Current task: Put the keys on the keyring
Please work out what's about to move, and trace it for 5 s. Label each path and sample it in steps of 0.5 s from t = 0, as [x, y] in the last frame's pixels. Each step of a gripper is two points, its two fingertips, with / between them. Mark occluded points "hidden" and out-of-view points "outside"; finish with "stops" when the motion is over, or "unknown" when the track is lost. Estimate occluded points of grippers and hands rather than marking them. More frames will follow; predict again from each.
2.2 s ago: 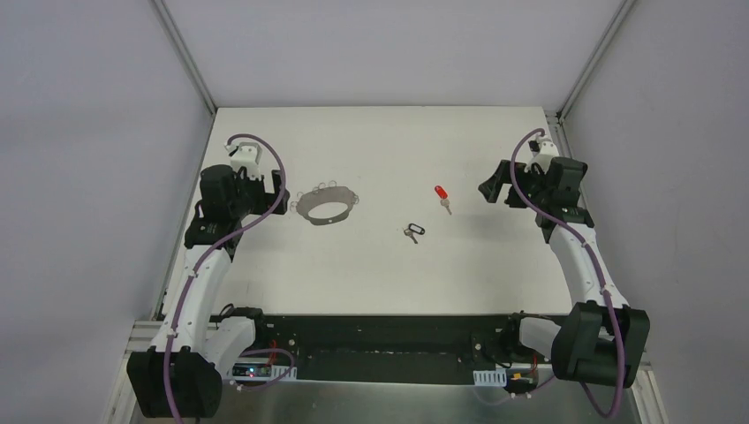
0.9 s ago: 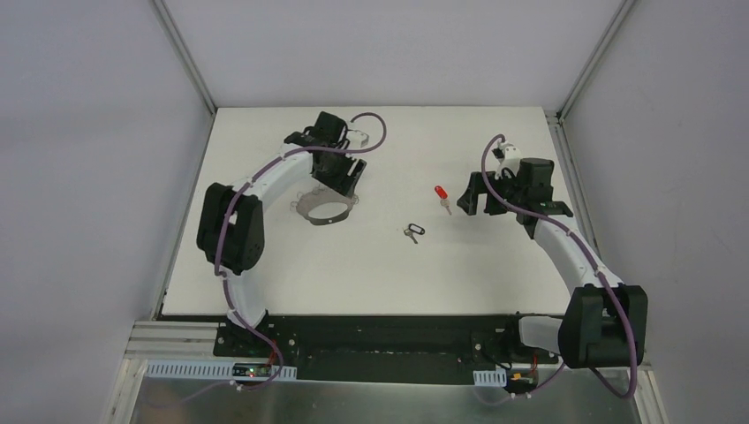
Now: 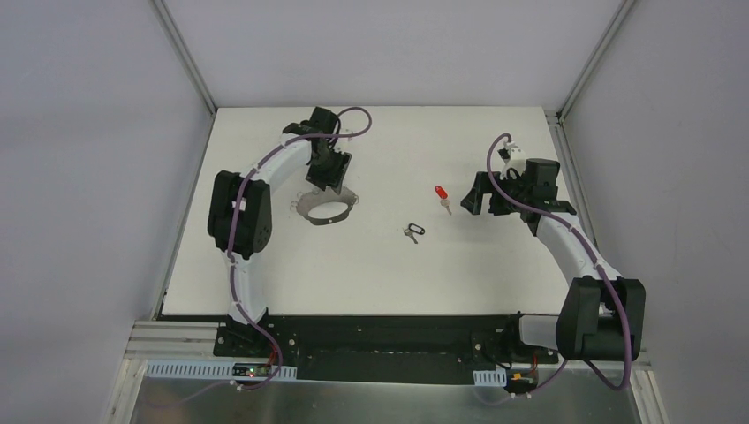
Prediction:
robot's left gripper: [326, 189]/[338, 192] [287, 204]/[298, 207] [289, 207]/[298, 209] [294, 204]/[302, 206] [334, 194]/[345, 199] [346, 194]/[357, 199] [350, 196]/[359, 200] [353, 198]/[362, 201] [355, 202]/[360, 204] stops

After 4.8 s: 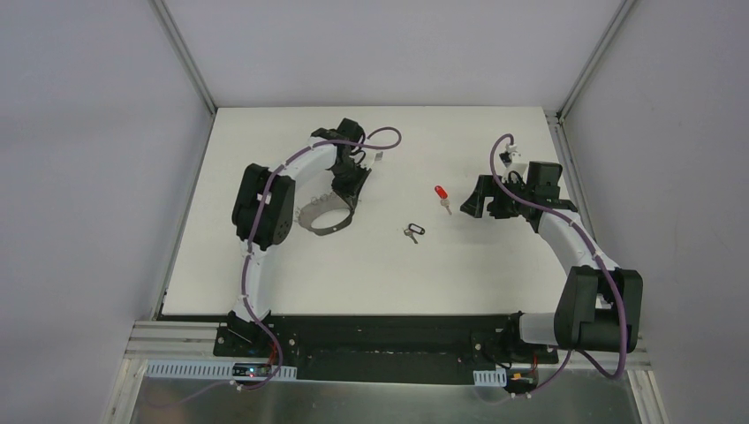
metal ring plate with keyrings: [325, 213] [351, 219] [379, 225] [391, 222] [403, 227] [402, 226] [402, 225] [402, 224] [400, 225] [401, 223] [403, 219]
robot's left gripper: [356, 207]/[356, 207] [370, 196]/[370, 196] [388, 200]/[388, 200] [397, 202]/[397, 202] [401, 204]/[401, 204] [399, 202]/[399, 202] [402, 202]/[402, 202] [404, 199]/[404, 199] [403, 200]/[403, 200] [392, 181]/[393, 187] [397, 185]/[398, 188]
robot's right gripper: [462, 207]/[486, 207] [432, 185]/[450, 174] [405, 191]/[408, 182] [398, 200]/[399, 196] [398, 203]/[398, 201] [405, 201]/[406, 196] [404, 199]/[405, 194] [402, 201]/[402, 200] stops

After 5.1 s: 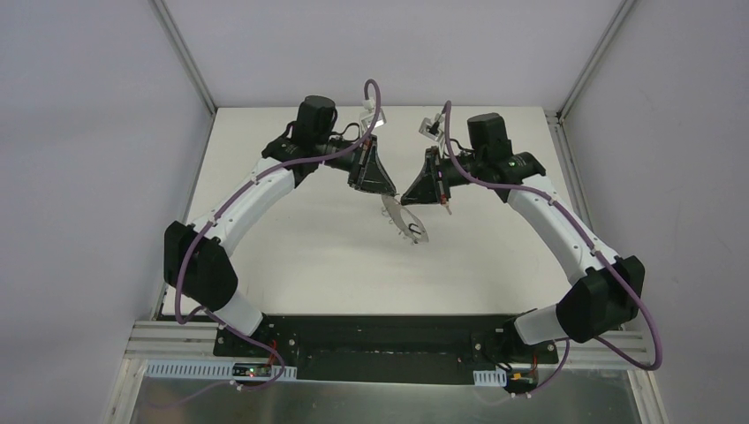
metal ring plate with keyrings: [404, 218] [402, 215] [400, 213] [397, 212] [393, 216] [394, 215] [398, 210] [402, 206] [400, 202] [400, 206] [403, 208]
robot's left gripper: [397, 188]/[397, 191] [394, 187]/[394, 191] [382, 187]/[384, 191] [393, 190]/[395, 193] [396, 188]/[397, 189] [395, 190]/[395, 190] [395, 198]/[395, 198] [407, 180]/[407, 180] stops
robot's right gripper: [401, 202]/[401, 202] [399, 200]/[399, 200] [398, 194]/[398, 194] [396, 191]/[396, 191] [396, 192]/[396, 192] [396, 195]/[397, 195] [402, 194]/[403, 190] [406, 194]/[406, 191] [409, 190]/[408, 188] [411, 183]/[411, 182] [409, 180]/[409, 180]

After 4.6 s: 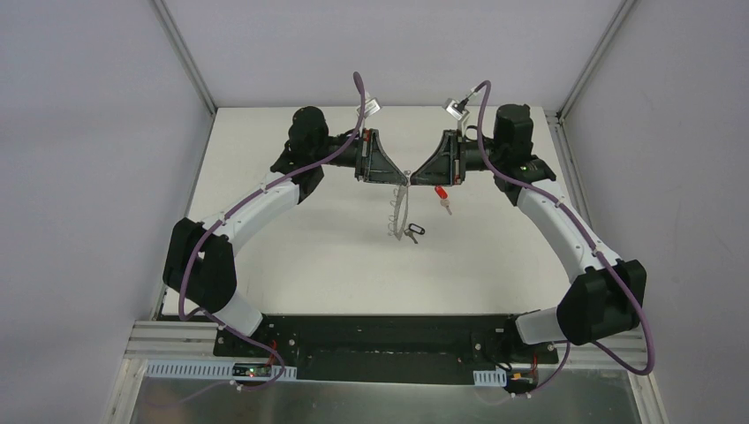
metal ring plate with keyrings: [400, 207] [404, 208] [410, 210] [406, 219] [404, 221] [406, 222] [402, 224] [407, 212] [412, 199] stops
robot's left gripper: [407, 179]/[407, 179] [407, 179]/[407, 179] [406, 182]/[406, 182] [390, 191]/[391, 197] [389, 194]/[390, 201] [394, 194]/[394, 200] [398, 195]/[398, 199] [399, 199]/[399, 199] [407, 182]/[407, 182] [409, 169]/[409, 169] [408, 169]/[408, 169]
robot's right gripper: [410, 181]/[410, 180] [409, 181]/[409, 180] [408, 183]/[408, 183] [402, 191]/[402, 191] [402, 198]/[402, 198] [401, 201]/[401, 201] [399, 201]/[399, 201] [399, 201]/[399, 201] [412, 191]/[413, 189] [414, 189]/[414, 187] [413, 184]/[414, 183]

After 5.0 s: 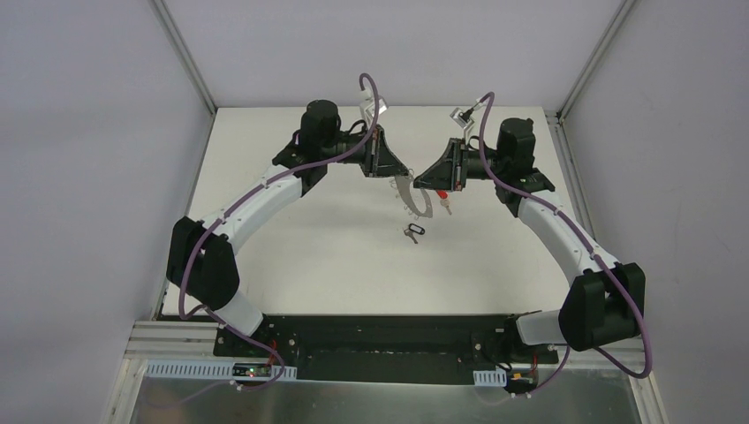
metal ring plate with keyrings: [413, 194] [408, 200] [403, 206] [404, 205] [401, 207] [400, 207] [400, 208] [400, 207] [398, 206] [412, 197] [427, 189]
robot's left gripper: [409, 170]/[409, 170] [407, 176]/[407, 176] [404, 174]/[404, 174] [404, 174]/[404, 174] [401, 174]/[401, 174] [402, 174]/[402, 174] [403, 174]/[403, 174] [401, 172]/[401, 172] [406, 170]/[406, 170] [416, 168]/[416, 168] [424, 167]/[424, 167]
robot's right gripper: [413, 184]/[413, 183] [417, 184]/[419, 180] [415, 197]/[421, 188] [412, 196]/[414, 194] [413, 195]/[413, 195] [413, 195]/[413, 195] [413, 194]/[413, 194] [411, 192]/[411, 192] [406, 192]/[408, 191] [417, 188]/[421, 182] [431, 183]/[435, 177]

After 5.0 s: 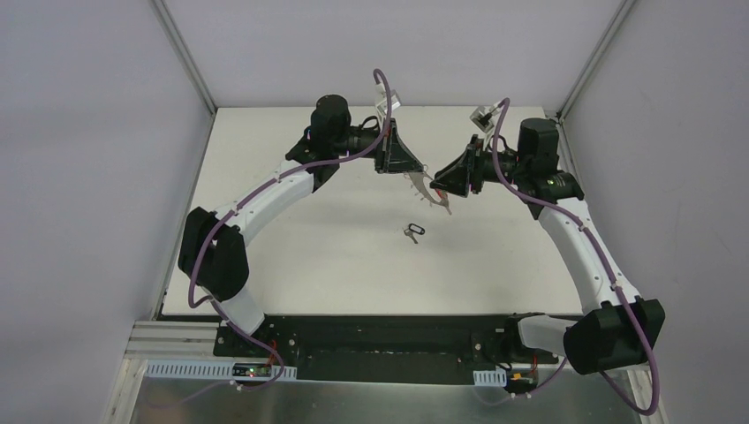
metal ring plate with keyrings: [427, 189] [427, 200] [427, 210] [424, 203] [422, 207] [419, 207] [416, 207] [413, 210] [414, 214] [419, 215] [426, 212]
robot's left gripper: [424, 166]/[424, 166] [423, 171]/[423, 171] [426, 177]/[426, 177] [426, 177]/[426, 177] [426, 178]/[426, 178] [425, 181]/[425, 181] [422, 176]/[423, 179] [420, 181]/[422, 188] [421, 185]/[421, 189] [422, 189]/[422, 189] [431, 181]/[431, 181]
robot's right gripper: [431, 183]/[435, 177] [434, 177]/[437, 173] [428, 181]/[429, 178] [427, 183]/[428, 182] [425, 185]/[425, 185] [426, 188]/[426, 188] [424, 187]/[424, 187] [422, 191]/[422, 191] [420, 193]/[420, 193] [420, 194]/[421, 193] [437, 182]/[441, 175]

